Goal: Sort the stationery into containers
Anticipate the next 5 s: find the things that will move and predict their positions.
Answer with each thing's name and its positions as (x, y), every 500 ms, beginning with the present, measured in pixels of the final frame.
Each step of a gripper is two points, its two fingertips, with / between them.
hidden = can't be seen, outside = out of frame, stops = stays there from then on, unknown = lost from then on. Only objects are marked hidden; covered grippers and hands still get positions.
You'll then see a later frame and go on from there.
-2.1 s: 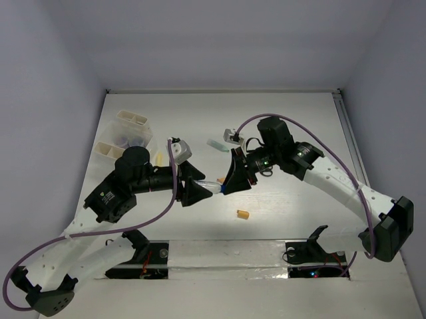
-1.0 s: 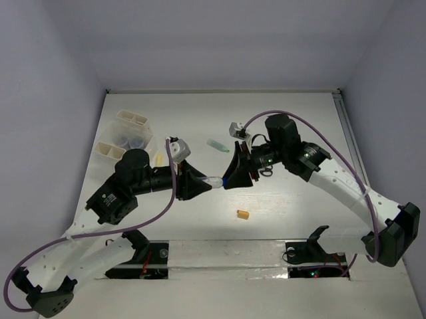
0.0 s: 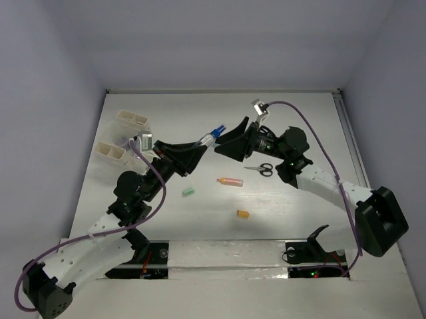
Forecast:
clear spray bottle with blue cap: (209, 138) (209, 138) (207, 135) (215, 146) (222, 155) (223, 156) (217, 148) (198, 131) (154, 106) hidden hidden
robot's left gripper: (201, 142)/(204, 145) (201, 142)/(204, 144) (202, 142)/(205, 144) (192, 147)/(207, 157) (206, 152)/(222, 163) (218, 159)/(226, 167) (222, 161)/(227, 164) (199, 134)/(205, 135) (147, 105)/(154, 102) (122, 102)/(128, 99) (119, 106)/(126, 103)
robot's right gripper: (215, 147)/(214, 139) (208, 141)/(206, 135) (204, 136)/(203, 134) (212, 139)/(213, 135) (219, 153)/(219, 149) (219, 157)/(218, 153) (218, 156)/(218, 152) (235, 158)/(239, 144) (239, 174)/(247, 165) (239, 174)/(245, 165) (236, 176)/(242, 167)

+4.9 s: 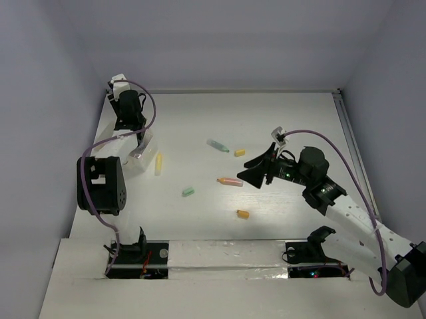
robot's left gripper: (119, 105)/(125, 102) (118, 105)/(124, 102) (117, 106)/(123, 103) (118, 107)/(124, 104) (116, 110)/(127, 105) (108, 101)/(127, 91) (120, 84)/(144, 76) (168, 141)/(187, 146) (176, 152)/(196, 162) stops
robot's right gripper: (237, 175)/(243, 165) (235, 176)/(241, 167) (235, 175)/(241, 167) (235, 175)/(241, 166) (235, 175)/(241, 166) (235, 174)/(241, 165) (246, 163)/(253, 161) (275, 162)/(283, 164) (270, 164)/(276, 166) (273, 165)/(276, 166) (275, 165)/(275, 165)

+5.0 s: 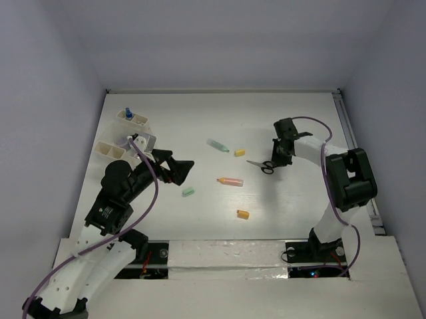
black-handled scissors: (263, 165) (262, 159) (232, 164) (221, 166) (211, 166) (209, 158) (207, 149) (206, 145) (205, 141) (210, 154) (214, 167)
robot's left gripper: (173, 152)/(194, 161) (175, 152)/(195, 161) (191, 159)/(207, 166) (206, 162)/(216, 167) (213, 166)/(214, 166) (211, 162)/(212, 163) (207, 145)/(207, 145) (201, 136)/(201, 137) (204, 137)/(204, 138) (198, 139)/(205, 147) (201, 138)/(213, 147)
robot's right gripper: (275, 165)/(275, 165) (279, 153)/(279, 153) (243, 152)/(243, 152) (220, 160)/(220, 160) (216, 157)/(216, 157) (217, 155)/(219, 153) (226, 147)/(238, 134) (209, 147)/(212, 138) (207, 142)/(208, 141) (211, 138)/(211, 138) (217, 166)/(217, 166)

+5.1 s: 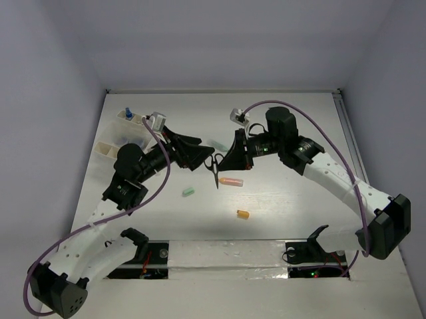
black-handled scissors: (215, 169) (214, 169) (213, 168) (199, 144) hidden hidden hidden hidden hidden hidden (106, 148)
robot's left gripper: (201, 139)/(214, 148) (211, 151)/(217, 159) (215, 157)/(215, 157) (193, 131)/(194, 132) (107, 119)/(108, 118) (76, 128)/(78, 126) (79, 129)/(80, 128) (83, 129)/(86, 126) (78, 126)/(96, 109) (133, 117)/(155, 117) (166, 143)/(186, 150)
robot's right gripper: (218, 168)/(218, 168) (217, 169)/(217, 169) (216, 167)/(216, 167) (226, 172)/(229, 160) (236, 173)/(245, 165) (239, 167)/(249, 159) (239, 167)/(249, 159) (239, 167)/(249, 159) (240, 165)/(250, 158) (238, 168)/(241, 166) (222, 161)/(229, 158)

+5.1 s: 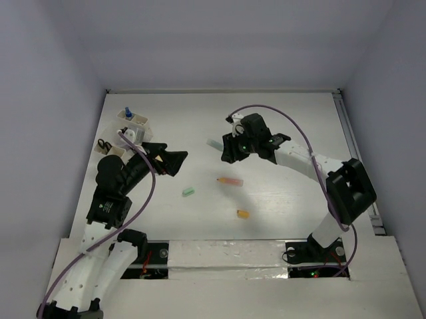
orange highlighter: (230, 181) (230, 181) (232, 181) (223, 164) (203, 142) (192, 145) (187, 146) (187, 153) (189, 163) (190, 169) (190, 168)
robot's left gripper: (166, 144)/(186, 151) (164, 146)/(186, 152) (163, 146)/(186, 151) (169, 146)/(187, 152) (178, 148)/(191, 153) (181, 147)/(192, 151) (187, 150)/(190, 151) (185, 150)/(188, 152) (193, 161)/(194, 164) (196, 173)/(196, 177) (195, 169)/(196, 172)
robot's right gripper: (221, 159)/(229, 156) (224, 183)/(236, 176) (227, 181)/(231, 177) (223, 170)/(226, 167) (201, 137)/(204, 136) (185, 144)/(188, 143) (181, 144)/(184, 143) (192, 150)/(199, 147) (236, 198)/(241, 195) (239, 219)/(250, 216) (232, 220)/(242, 217)

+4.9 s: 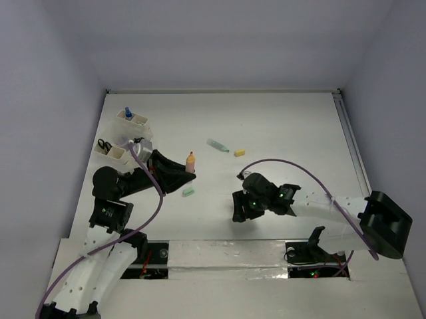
orange highlighter: (190, 168) (191, 169) (192, 169) (192, 171) (192, 170) (190, 163) (190, 163) (189, 162) (184, 157) (179, 152) (178, 152)
robot's left gripper: (195, 170)/(196, 173) (195, 170)/(196, 173) (197, 172)/(197, 175) (198, 174)/(199, 178) (199, 174)/(199, 177) (199, 171)/(199, 175) (198, 171)/(199, 175) (197, 170)/(198, 173) (192, 162)/(193, 165) (185, 157)/(188, 159) (185, 157)/(187, 160)
robot's right gripper: (233, 220)/(243, 217) (226, 206)/(236, 202) (218, 184)/(222, 172) (193, 175)/(196, 159) (187, 165)/(187, 163) (184, 154)/(185, 152) (183, 156)/(184, 153) (183, 159)/(184, 157) (191, 171)/(200, 157) (224, 209)/(238, 203) (226, 212)/(243, 210)

